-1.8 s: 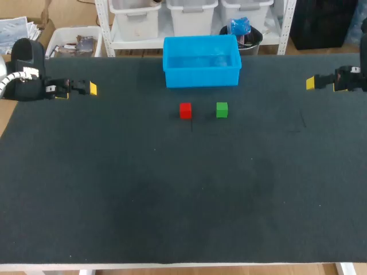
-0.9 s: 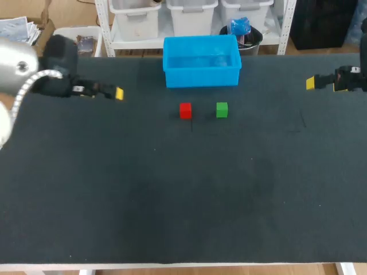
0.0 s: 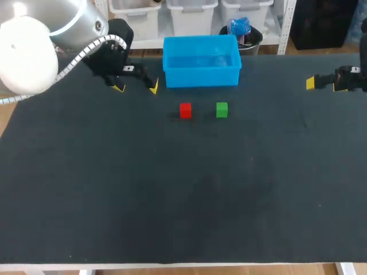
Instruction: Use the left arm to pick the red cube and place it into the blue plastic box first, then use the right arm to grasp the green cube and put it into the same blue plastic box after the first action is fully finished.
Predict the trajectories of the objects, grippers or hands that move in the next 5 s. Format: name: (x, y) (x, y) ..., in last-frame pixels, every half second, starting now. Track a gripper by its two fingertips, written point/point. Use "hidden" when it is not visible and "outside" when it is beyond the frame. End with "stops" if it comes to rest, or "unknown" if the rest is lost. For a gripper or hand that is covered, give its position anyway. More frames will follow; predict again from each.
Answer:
red cube: (185, 111) (185, 111) (185, 111) (185, 111) (185, 111) (185, 111) (185, 111) (185, 111) (185, 111) (186, 104) (177, 83)
robot's left gripper: (123, 89)/(153, 91) (128, 91)/(159, 95) (151, 87)/(183, 89) (160, 89)/(192, 91) (163, 93)/(195, 94) (166, 109)/(197, 107) (166, 114)/(196, 112) (167, 111)/(197, 110) (172, 113)/(194, 113) (179, 110)/(189, 110) (173, 78)/(184, 78)

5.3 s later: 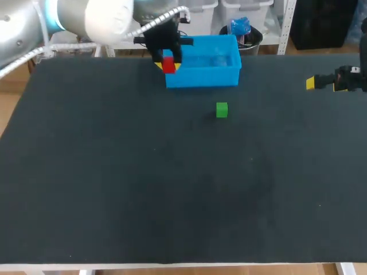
red cube: (169, 65) (153, 61) (148, 60) (150, 57) (166, 48) (176, 45) (182, 49) (184, 59) (185, 69) stops
robot's left gripper: (162, 66)/(173, 67) (150, 59)/(160, 62) (145, 58)/(152, 62) (148, 55)/(155, 59) (166, 42)/(172, 46) (176, 39)/(182, 43) (181, 48)/(187, 52) (181, 54)/(187, 58) (181, 50)/(193, 59) (174, 32)/(191, 45) (148, 41)/(165, 53)

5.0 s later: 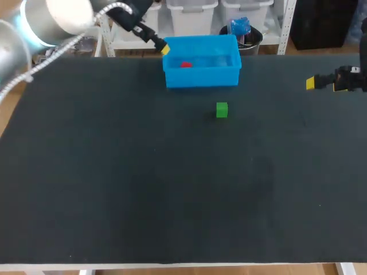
robot's left gripper: (148, 41)/(165, 53) (123, 53)/(140, 66) (99, 78)/(117, 95) (85, 93)/(103, 111) (89, 92)/(103, 110) stops
robot's right gripper: (310, 86)/(336, 88) (310, 86)/(336, 88) (310, 86)/(336, 88) (310, 86)/(336, 88) (310, 86)/(336, 88) (302, 85)/(328, 84) (259, 83)/(287, 81) (257, 83)/(287, 80) (247, 90)/(279, 89) (224, 92)/(258, 93) (222, 91)/(256, 91)

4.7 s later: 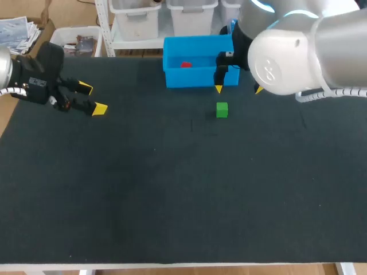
green cube: (222, 110) (222, 110) (222, 110) (222, 110) (222, 110) (222, 110) (222, 110) (222, 110) (221, 104) (221, 87) (221, 70)
robot's right gripper: (222, 92)/(256, 92) (223, 93)/(257, 92) (211, 97)/(245, 94) (211, 99)/(243, 96) (211, 108)/(242, 107) (210, 111)/(241, 109) (209, 114)/(239, 113) (215, 114)/(232, 114) (217, 108)/(227, 107) (219, 79)/(231, 78) (216, 75)/(228, 75)

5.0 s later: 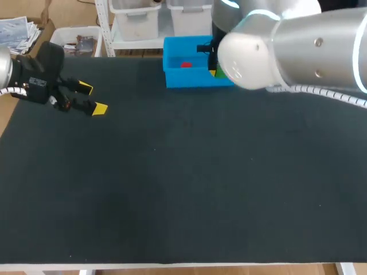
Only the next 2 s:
green cube: (221, 70) (218, 69) (221, 61) hidden hidden
robot's right gripper: (216, 75)/(228, 75) (213, 74)/(224, 74) (215, 64)/(226, 64) (209, 55)/(219, 55) (208, 57)/(218, 58)

